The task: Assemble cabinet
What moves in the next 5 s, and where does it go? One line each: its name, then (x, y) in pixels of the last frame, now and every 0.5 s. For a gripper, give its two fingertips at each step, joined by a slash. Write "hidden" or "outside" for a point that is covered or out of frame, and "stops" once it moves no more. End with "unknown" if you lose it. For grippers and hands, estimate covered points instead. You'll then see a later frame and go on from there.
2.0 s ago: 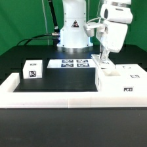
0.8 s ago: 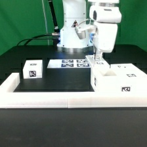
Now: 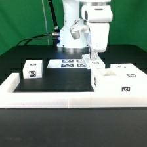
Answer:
white cabinet door: (93, 62) (97, 61) (99, 61) (100, 60) (100, 61) (101, 61) (101, 62) (103, 63) (104, 64) (105, 64) (107, 66)
gripper: (93, 58)/(93, 58) (96, 59)/(96, 58) (97, 59)/(97, 58) (100, 57)/(99, 56) (99, 58)/(99, 57) (100, 58)/(99, 58) (100, 59)/(100, 59) (103, 61)/(102, 61) (104, 62)/(104, 62) (104, 62)/(104, 62) (106, 64)/(106, 63)

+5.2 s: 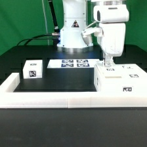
white cabinet door: (108, 67) (111, 71) (112, 72) stops
gripper: (108, 66)/(107, 65) (111, 70)/(110, 69) (112, 71)/(111, 70) (111, 70)/(110, 69) (109, 65)/(105, 61) (99, 54)/(105, 51) (104, 55)/(111, 52) (99, 56)/(116, 53) (97, 59)/(119, 56) (103, 62)/(128, 59) (98, 73)/(123, 70)

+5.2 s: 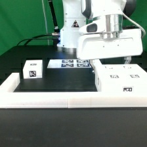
white cabinet door: (112, 72) (112, 72) (112, 72) (112, 72) (112, 72) (111, 72) (111, 71) (111, 71) (112, 68) (112, 64) (114, 62)
white cabinet body: (123, 79) (123, 79) (123, 79) (123, 79) (123, 79) (122, 79) (122, 78) (122, 78) (122, 75) (122, 70) (123, 67)
gripper: (98, 74)/(123, 71) (98, 74)/(123, 72) (96, 78)/(121, 75) (98, 79)/(123, 76) (97, 79)/(123, 76) (100, 79)/(126, 77) (108, 80)/(125, 78) (115, 79)/(116, 79) (115, 75)/(115, 75) (115, 58)/(115, 58) (118, 46)/(118, 46)

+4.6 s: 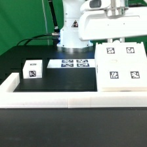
white cabinet door: (113, 63) (114, 62) (113, 62) (114, 64) (114, 70) (114, 73) stops
gripper: (116, 55)/(116, 55) (119, 45)/(119, 45) (118, 46)/(118, 46) (120, 37)/(121, 37) (119, 37)/(125, 37) (111, 38)/(133, 36) (93, 41)/(120, 38) (52, 48)/(77, 46) (49, 49)/(74, 47) (35, 55)/(60, 52) (30, 59)/(55, 56)

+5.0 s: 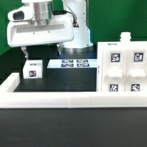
white cabinet top block: (33, 69) (33, 69) (33, 69) (33, 69) (33, 69) (40, 59) (57, 36) (70, 31) (84, 27) (107, 19) (114, 20)
gripper: (30, 59)/(55, 56) (20, 61)/(45, 58) (19, 66)/(43, 63) (19, 70)/(43, 67) (23, 69)/(39, 68) (25, 56)/(42, 54) (42, 35)/(61, 33) (60, 32)/(80, 29) (68, 29)/(87, 26) (97, 19)/(118, 16) (100, 22)/(122, 19)

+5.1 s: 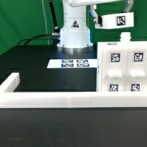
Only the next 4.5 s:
white cabinet door: (114, 73) (115, 73) (118, 75) (117, 73) (117, 73) (118, 73) (118, 74) stops
white cabinet body: (123, 70) (123, 70) (126, 70) (125, 70) (126, 70) (126, 70) stops
white cabinet top block: (115, 21) (125, 25) (130, 25) (132, 21) (132, 22) (132, 24) (131, 26) (132, 31) (132, 32) (132, 32)
gripper: (101, 23)/(122, 20) (111, 27)/(133, 23) (114, 29)/(137, 25) (116, 25)/(139, 22) (115, 27)/(139, 24) (116, 28)/(139, 24) (115, 30)/(138, 26) (114, 33)/(137, 30) (116, 35)/(140, 32) (116, 35)/(140, 32)

